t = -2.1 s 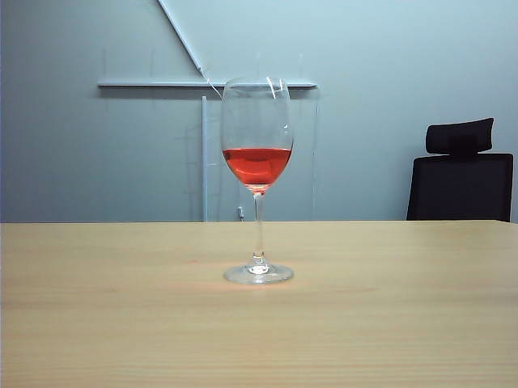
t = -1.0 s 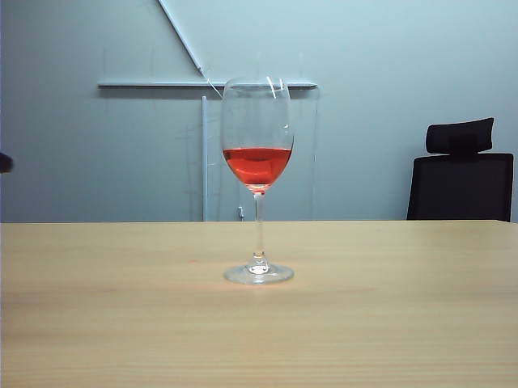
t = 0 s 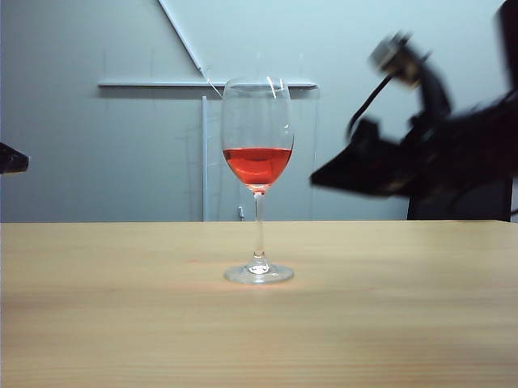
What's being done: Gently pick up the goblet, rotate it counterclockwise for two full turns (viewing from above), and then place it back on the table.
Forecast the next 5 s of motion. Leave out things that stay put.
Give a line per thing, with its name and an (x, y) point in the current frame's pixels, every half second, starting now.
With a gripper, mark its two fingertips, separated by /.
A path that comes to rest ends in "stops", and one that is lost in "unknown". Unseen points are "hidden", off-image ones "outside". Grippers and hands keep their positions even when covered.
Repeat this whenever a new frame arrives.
robot's right gripper: (315, 180)/(349, 184) (265, 189)/(291, 191) (251, 198)/(277, 200) (249, 197)/(272, 199) (244, 197)/(267, 199) (243, 197)/(266, 199) (241, 196)/(264, 197) (239, 196)/(262, 198) (231, 198)/(253, 200) (237, 198)/(249, 199) (241, 201)/(245, 201)

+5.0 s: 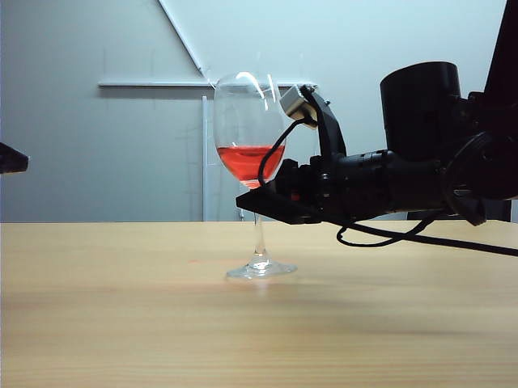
wine glass with red liquid: (253, 164) (264, 141) (296, 128) (304, 129) (273, 105) (271, 49) (329, 23) (339, 56) (318, 94) (272, 95) (220, 46)
robot's left gripper: (25, 163)/(25, 163) (25, 163)/(25, 163) (23, 147)/(23, 147) (20, 135)/(20, 135) (20, 135)/(20, 135) (20, 135)/(20, 135) (20, 135)/(20, 135) (20, 135)/(20, 135) (20, 135)/(20, 135) (20, 132)/(20, 132) (19, 129)/(19, 129)
robot's right gripper: (241, 201)/(245, 201) (248, 177)/(252, 179) (281, 158)/(285, 161) (304, 158)/(308, 160) (282, 144)/(285, 144) (265, 80)/(269, 81) (312, 56)/(316, 59) (331, 100)/(335, 103) (294, 131)/(298, 133) (263, 132)/(267, 134) (207, 73)/(210, 77)

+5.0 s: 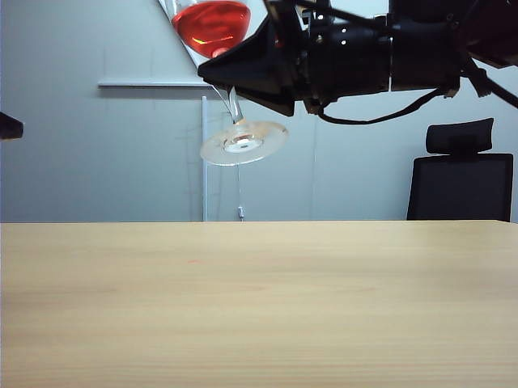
wine glass with red liquid: (216, 42) (251, 10) (270, 27) (262, 68) (243, 110) (231, 146) (233, 158) (233, 164) (234, 165) (245, 164) (259, 163)
robot's right gripper: (204, 70)/(207, 73) outside (260, 46)/(264, 49) (251, 112)/(255, 113) (235, 147)/(239, 148) (226, 182)/(230, 183) (231, 199)/(234, 199) (231, 201)/(234, 202) (230, 202)/(233, 202) (241, 209)/(244, 209) (245, 214)/(248, 214)

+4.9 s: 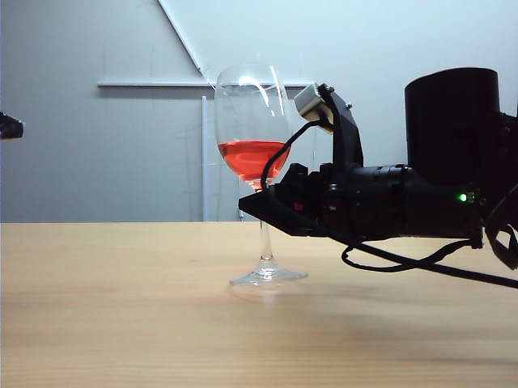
wine glass with red liquid: (257, 163) (265, 164) stops
robot's left gripper: (19, 129)/(19, 129) (19, 129)/(19, 129) (19, 129)/(19, 129) (19, 129)/(19, 129) (19, 129)/(19, 129) (19, 129)/(19, 129) (4, 133)/(4, 133) outside stops
robot's right gripper: (245, 213)/(248, 213) (250, 221)/(254, 222) (251, 230)/(257, 231) (253, 256)/(266, 257) (248, 239)/(276, 243) (270, 223)/(302, 231) (358, 158)/(371, 163) (449, 73)/(450, 73) (491, 64)/(492, 64) (513, 54)/(514, 54) outside

